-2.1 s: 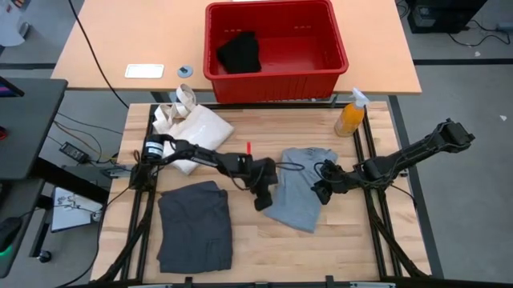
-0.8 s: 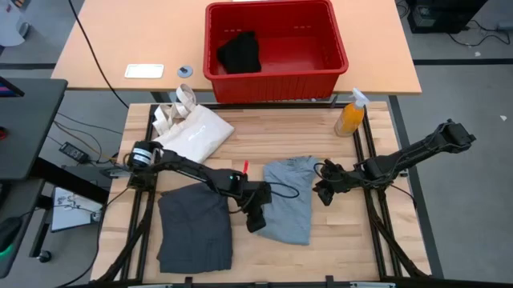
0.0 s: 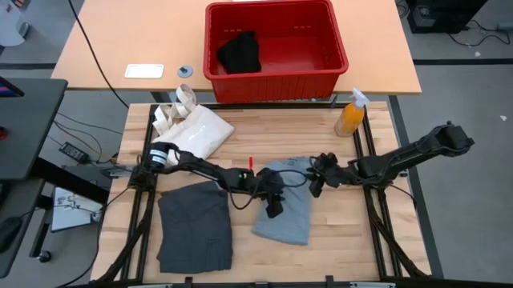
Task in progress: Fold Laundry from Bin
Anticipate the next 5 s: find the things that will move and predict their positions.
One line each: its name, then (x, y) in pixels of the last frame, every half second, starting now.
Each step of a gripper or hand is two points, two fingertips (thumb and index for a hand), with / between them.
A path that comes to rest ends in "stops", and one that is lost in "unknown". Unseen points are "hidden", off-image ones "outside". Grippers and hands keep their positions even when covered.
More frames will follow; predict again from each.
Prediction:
robot's left gripper: (283, 193)/(285, 199) (281, 198)/(283, 204) (286, 195)/(287, 201) (283, 192)/(286, 197) (282, 187)/(285, 191) (275, 195)/(277, 202) (274, 195)/(274, 203) (276, 189)/(276, 201) (275, 202)/(275, 218) (269, 211)/(272, 228) (278, 218)/(279, 235)
robot's right gripper: (303, 175)/(306, 170) (303, 167)/(307, 162) (303, 154)/(307, 150) (313, 178)/(315, 175) (312, 189)/(314, 185) (310, 197)/(317, 195) (309, 198)/(317, 197) (303, 201)/(310, 203) (289, 198)/(296, 196) (289, 215)/(297, 209) (312, 200)/(321, 195)

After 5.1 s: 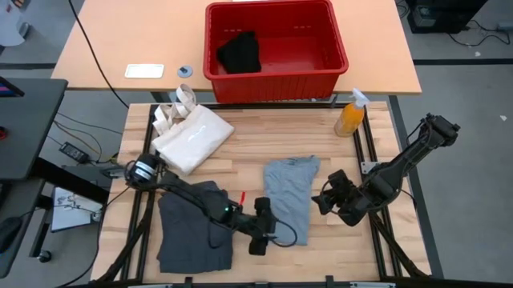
light blue garment: (285, 201) (285, 201) (286, 200) (288, 197) (287, 192) (288, 190) (289, 186) (289, 183) (289, 182) (285, 184) (280, 186)
robot's left gripper: (279, 219)/(277, 236) (277, 225)/(272, 240) (270, 227)/(263, 240) (264, 223)/(263, 224) (268, 208)/(268, 209) (268, 208)/(268, 208) (272, 201)/(273, 201) (276, 195)/(276, 195) (277, 193)/(278, 193) (280, 191)/(280, 191) (278, 208)/(278, 208)
robot's right gripper: (312, 199)/(321, 194) (308, 205)/(317, 201) (305, 208)/(314, 203) (303, 224)/(310, 221) (289, 227)/(293, 232) (285, 229)/(286, 229) (275, 239)/(279, 229) (281, 229)/(286, 224) (286, 226)/(291, 221) (268, 228)/(273, 223) (267, 206)/(273, 200)

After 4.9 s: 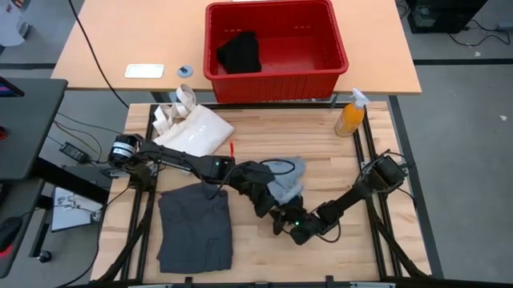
light blue garment: (281, 185) (273, 192) (265, 199) (258, 205) (257, 205) (257, 204) (256, 204) (254, 201) (234, 206) (209, 213) (188, 226)
robot's left gripper: (278, 204)/(278, 205) (276, 212)/(276, 213) (273, 217)/(273, 225) (246, 184)/(248, 194) (237, 167)/(242, 173) (241, 175)/(247, 184) (249, 187)/(249, 187) (249, 181)/(250, 181) (241, 187)/(241, 187) (204, 201)/(204, 201) (174, 222)/(175, 223)
robot's right gripper: (266, 209)/(272, 203) (266, 198)/(273, 191) (269, 210)/(275, 203) (271, 212)/(277, 205) (270, 211)/(276, 204) (268, 211)/(273, 204) (266, 209)/(272, 202) (262, 206)/(267, 197) (250, 205)/(253, 196) (214, 216)/(215, 205) (191, 238)/(189, 227)

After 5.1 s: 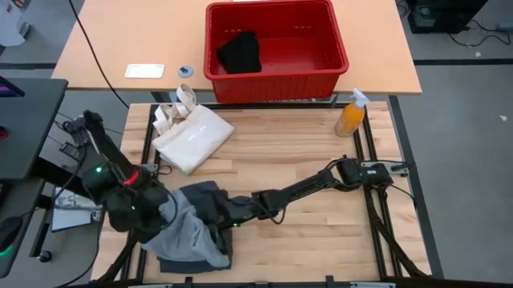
light blue garment: (184, 229) (192, 227) stops
robot's left gripper: (169, 222)/(170, 223) (174, 214)/(175, 217) (155, 206)/(164, 219) (157, 209)/(168, 225) (191, 221)/(199, 238) (219, 209)/(227, 222) (242, 175)/(251, 187) (250, 157)/(259, 168) (244, 113)/(253, 124) (246, 88)/(255, 99) (241, 78)/(251, 88)
robot's right gripper: (192, 238)/(190, 227) (226, 213)/(227, 204) (237, 210)/(237, 200) (243, 216)/(244, 206) (246, 209)/(247, 198) (263, 201)/(266, 190) (279, 183)/(283, 172) (272, 161)/(278, 151) (276, 108)/(284, 102) (285, 70)/(294, 67) (294, 48)/(303, 46)

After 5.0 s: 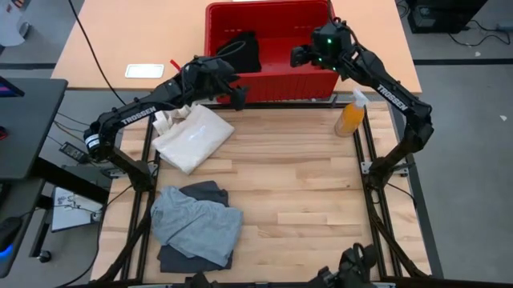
hand on the left: outside outside outside outside outside outside (231, 251)/(253, 255) (237, 223)/(259, 226) (232, 213)/(252, 213) (230, 212)/(250, 212) (229, 207)/(249, 206)
robot's left gripper: (240, 77)/(250, 87) (241, 78)/(251, 89) (248, 84)/(257, 95) (250, 86)/(258, 95) (240, 69)/(248, 76) (238, 55)/(246, 58) (256, 39)/(264, 42) (252, 42)/(258, 43) (248, 34)/(254, 36) (243, 52)/(249, 54) (245, 17)/(252, 19)
robot's right gripper: (295, 48)/(303, 47) (290, 41)/(298, 41) (285, 43)/(292, 43) (283, 55)/(290, 54) (275, 59)/(282, 58) (277, 55)/(284, 53) (285, 67)/(293, 64) (299, 67)/(307, 61) (294, 65)/(302, 59) (294, 61)/(301, 58) (308, 51)/(317, 48)

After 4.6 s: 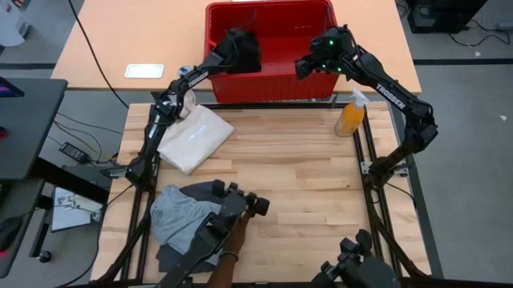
red plastic bin: (276, 51) (276, 51) (273, 57) (271, 63) (270, 67) (270, 70) (269, 74) stops
black cloth: (240, 54) (242, 53) (243, 56) (244, 59) (247, 61) (249, 63) (252, 65) (251, 64) (250, 63) (250, 59) (253, 45)
hand on the left: (229, 212)/(249, 212) (229, 206)/(249, 205) (227, 208)/(248, 209) (226, 209)/(246, 214) (228, 208)/(250, 216) (232, 207)/(254, 218) (236, 205)/(258, 220) (236, 208)/(258, 220) (237, 211)/(258, 221) (236, 215)/(257, 223) (231, 228)/(251, 237)
hand on the right: outside (361, 238)/(341, 238) outside outside outside outside (333, 268)/(316, 276) (338, 269)/(321, 276) (343, 270)/(326, 277) (347, 270)/(330, 277) outside
robot's left gripper: (245, 46)/(251, 47) (243, 17)/(251, 19) (238, 18)/(245, 21) (247, 27)/(254, 30) (248, 32)/(254, 36) (250, 56)/(255, 60) (264, 50)/(271, 56) (257, 57)/(267, 67) (259, 63)/(262, 66) (262, 53)/(263, 54) (260, 37)/(262, 38)
robot's right gripper: (295, 61)/(302, 58) (313, 48)/(322, 44) (312, 64)/(318, 57) (288, 81)/(292, 73) (274, 89)/(277, 81) (285, 62)/(292, 57) (281, 71)/(288, 67) (282, 74)/(288, 70) (287, 69)/(294, 64) (294, 63)/(300, 58) (298, 67)/(302, 64)

